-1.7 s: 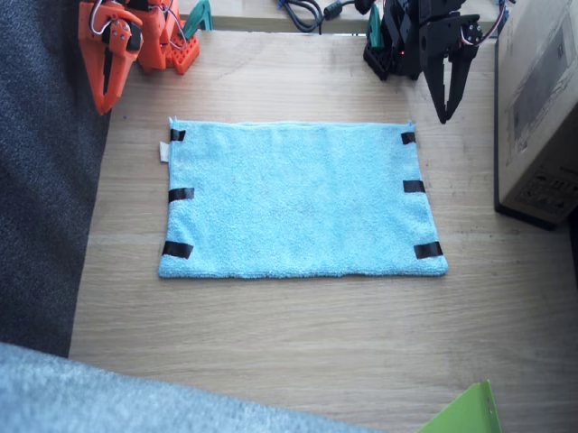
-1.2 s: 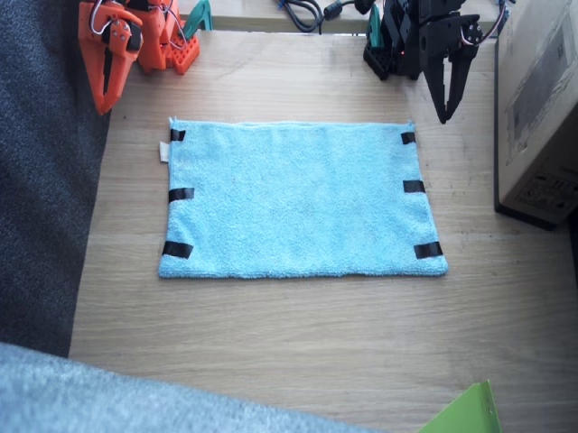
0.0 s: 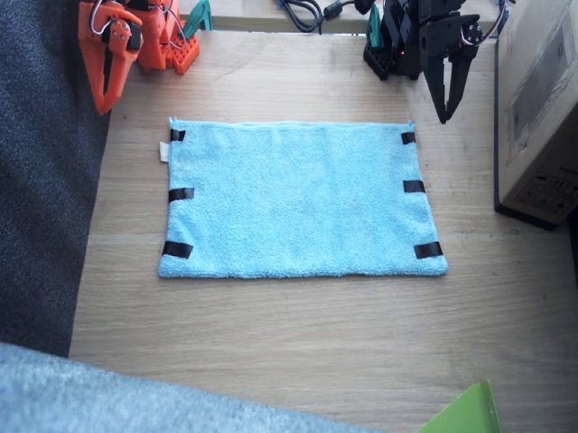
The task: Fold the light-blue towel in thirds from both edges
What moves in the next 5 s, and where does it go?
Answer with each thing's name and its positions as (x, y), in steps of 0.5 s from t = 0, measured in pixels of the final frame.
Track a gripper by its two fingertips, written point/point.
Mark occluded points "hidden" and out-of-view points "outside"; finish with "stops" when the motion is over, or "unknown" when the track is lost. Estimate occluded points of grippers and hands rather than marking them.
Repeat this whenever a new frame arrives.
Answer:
left gripper: (100, 115)/(106, 112) (92, 111)/(97, 107) (102, 132)/(107, 128) (134, 170)/(145, 166) (151, 177)/(169, 172) (162, 180)/(182, 175) (166, 183)/(184, 177) stops
right gripper: (443, 124)/(448, 120) (450, 122)/(456, 118) (456, 130)/(463, 126) (453, 147)/(466, 145) (445, 154)/(467, 153) (442, 157)/(466, 156) (435, 160)/(459, 160) (427, 163)/(452, 163) (419, 166)/(443, 167) (410, 168)/(434, 172) (406, 170)/(426, 172)

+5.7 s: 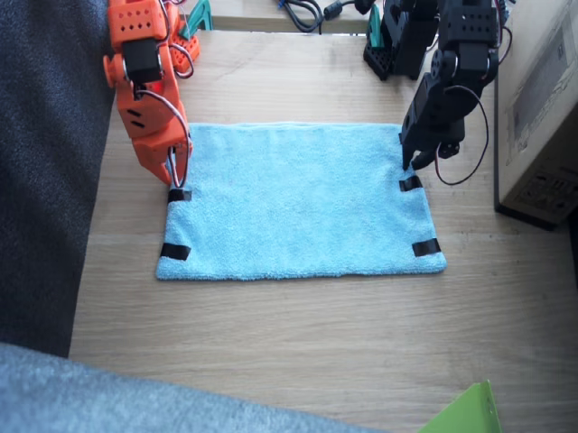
light-blue towel: (298, 201) (301, 201) (310, 201) (325, 200) (331, 200) (332, 199) (333, 198) (324, 197) (305, 199) (302, 199) (299, 198)
left gripper: (170, 185)/(180, 181) (180, 175)/(189, 169) (206, 164)/(213, 157) (253, 161)/(258, 152) (281, 165)/(289, 152) (266, 170)/(282, 153) (198, 201)/(219, 187) (161, 204)/(182, 194) (130, 180)/(154, 173) (128, 171)/(152, 165) (124, 159)/(147, 154)
right gripper: (405, 170)/(415, 169) (405, 170)/(415, 169) (405, 170)/(415, 169) (405, 170)/(415, 169) (405, 170)/(414, 169) (404, 169)/(413, 167) (407, 153)/(417, 152) (378, 133)/(387, 134) (337, 144)/(344, 148) (317, 145)/(334, 162) (321, 143)/(342, 168)

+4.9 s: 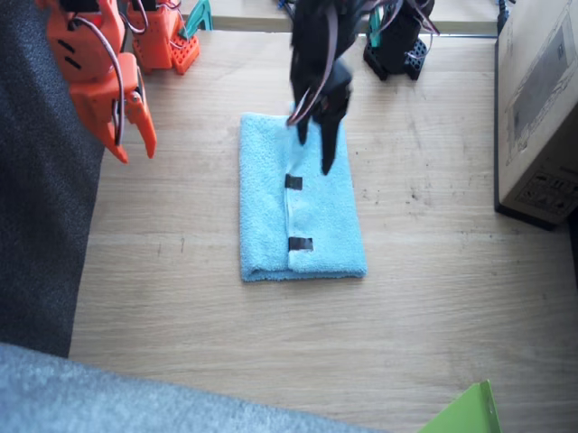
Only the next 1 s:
left gripper: (126, 163)/(151, 158) (119, 142)/(132, 137) (113, 124)/(117, 120)
right gripper: (302, 145)/(325, 174) (398, 133)/(411, 143) (476, 123)/(480, 118)

